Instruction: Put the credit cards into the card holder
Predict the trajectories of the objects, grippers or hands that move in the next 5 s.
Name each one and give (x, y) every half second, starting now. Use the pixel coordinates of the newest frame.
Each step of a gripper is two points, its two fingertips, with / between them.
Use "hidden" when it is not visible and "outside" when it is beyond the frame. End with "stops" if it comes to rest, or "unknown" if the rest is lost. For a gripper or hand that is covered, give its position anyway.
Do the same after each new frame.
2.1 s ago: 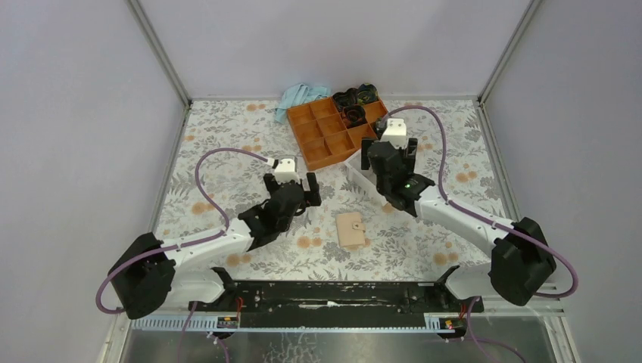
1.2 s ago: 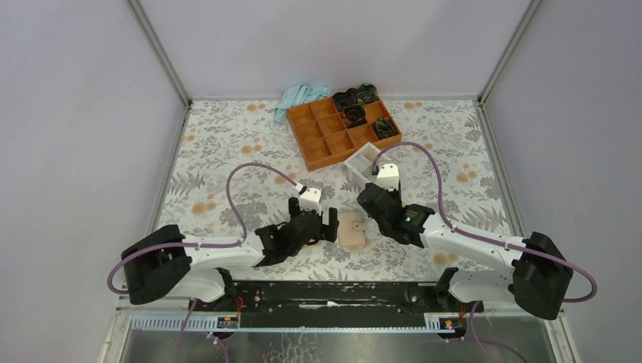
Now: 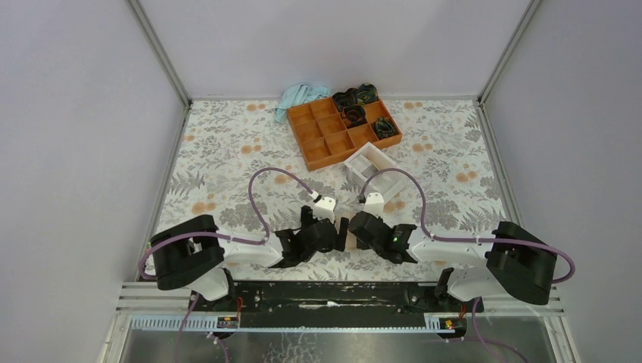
robot's left gripper: (320, 225)/(345, 233) (320, 226)/(345, 233) (320, 226)/(345, 233) (320, 226)/(345, 233) (319, 226)/(344, 233) (319, 226)/(343, 232) (319, 226)/(343, 232) (319, 226)/(344, 232) (317, 226)/(343, 231) (309, 230)/(333, 233) (315, 232)/(330, 232)

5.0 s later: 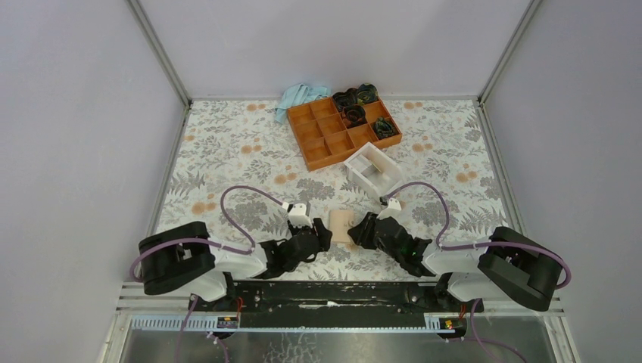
beige card holder with blue lining: (342, 226) (342, 225) (342, 224) (341, 222) (339, 219) (337, 214) (335, 209) (332, 212) (332, 217) stops
robot's left gripper: (316, 232)/(330, 232) (325, 231)/(335, 229) (328, 229)/(334, 228) (328, 229)/(335, 228) (328, 230)/(336, 228) (315, 230)/(324, 228) (295, 218)/(305, 214) (281, 205)/(292, 199) (277, 202)/(287, 196) (295, 191)/(305, 187) (311, 197)/(321, 195)
robot's right gripper: (349, 231)/(354, 231) (348, 231)/(353, 231) (346, 230)/(351, 231) (343, 226)/(348, 227) (339, 227)/(342, 227) (336, 215)/(337, 215) (340, 212)/(340, 212) (337, 217)/(338, 217) (330, 228)/(330, 228) stops

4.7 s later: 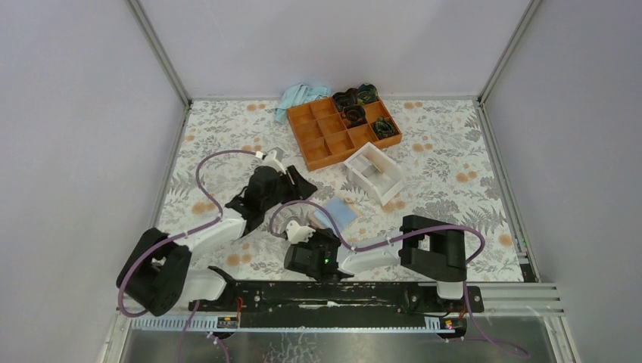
robot's left gripper: (306, 190)/(316, 187) (314, 197)/(323, 195) (322, 199)/(331, 198) (324, 211)/(334, 209) stops
robot's right gripper: (329, 229)/(329, 229) (327, 230)/(327, 230) (325, 231)/(325, 231) (320, 235)/(323, 229) (320, 237)/(326, 227) (321, 241)/(329, 230) (319, 246)/(330, 234) (336, 200)/(355, 191) (369, 162)/(387, 157) (376, 161)/(391, 156) (375, 169)/(389, 163)

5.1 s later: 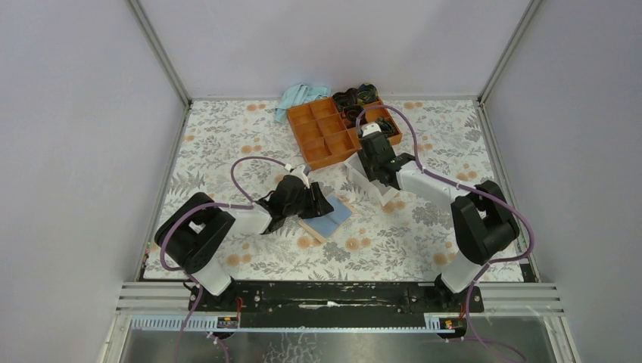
yellow credit card with black stripe: hidden hidden hidden hidden hidden hidden hidden (360, 167) (350, 165) (342, 165) (336, 166)
robot's left gripper: (322, 208)/(332, 206) (322, 208)/(332, 207) (322, 208)/(332, 206) (322, 208)/(332, 206) (320, 207)/(333, 205) (318, 206)/(331, 203) (313, 200)/(326, 197) (311, 192)/(320, 187) (315, 185)/(321, 181) (317, 180)/(323, 177) (322, 176)/(328, 173)
robot's right gripper: (375, 170)/(388, 165) (377, 171)/(387, 167) (378, 170)/(383, 167) (380, 167)/(380, 167) (385, 161)/(385, 161) (391, 155)/(391, 155) (374, 159)/(374, 159) (361, 176)/(361, 176) (354, 175)/(354, 175) (347, 174)/(347, 174) (339, 176)/(339, 176)

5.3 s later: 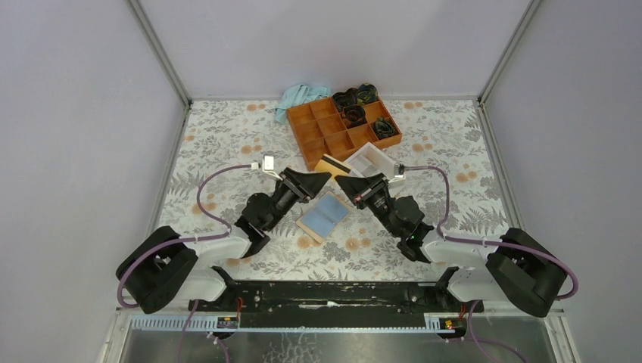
yellow credit card with black stripe: (332, 167) (331, 169) (329, 168) (317, 167) (324, 182) (330, 191) (331, 194) (332, 194) stops
robot's left gripper: (325, 174)/(329, 172) (326, 171)/(328, 170) (325, 169)/(325, 169) (313, 166)/(313, 166) (320, 182)/(320, 182) (327, 189)/(327, 189) (328, 188)/(328, 188) (328, 187)/(328, 187) (328, 187)/(327, 187) (312, 188)/(312, 183) (288, 196)/(297, 187)
robot's right gripper: (337, 176)/(337, 176) (335, 178)/(335, 178) (333, 179)/(334, 181) (335, 182)/(340, 185) (345, 174)/(355, 174) (343, 178)/(352, 178) (337, 186)/(342, 185) stops

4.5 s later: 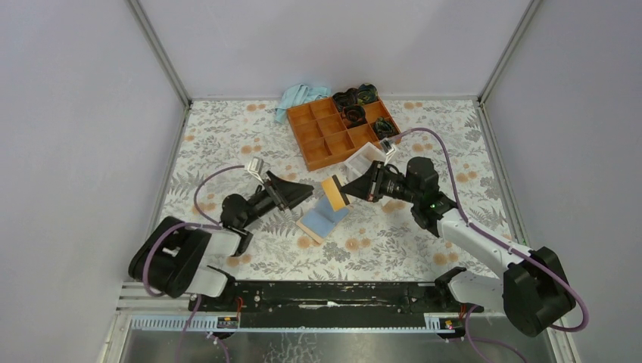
yellow credit card with black stripe: (335, 194) (336, 196) (336, 198) (336, 200) (335, 202) (334, 205) (331, 208) (328, 212) (325, 214) stops
robot's left gripper: (311, 188)/(311, 183) (288, 199)/(298, 190) (299, 233)/(313, 224) (299, 231)/(309, 224) (306, 228)/(306, 228) (306, 238)/(306, 238) (306, 238)/(306, 238) (306, 236)/(306, 236) (304, 234)/(304, 234) (301, 231)/(301, 231) (297, 226)/(297, 226)
robot's right gripper: (342, 188)/(342, 188) (340, 189)/(340, 189) (338, 194)/(338, 194) (338, 199)/(338, 199) (338, 196)/(338, 196) (335, 201)/(335, 201) (331, 207)/(331, 207) (327, 204)/(327, 204) (326, 209)/(326, 209) stops

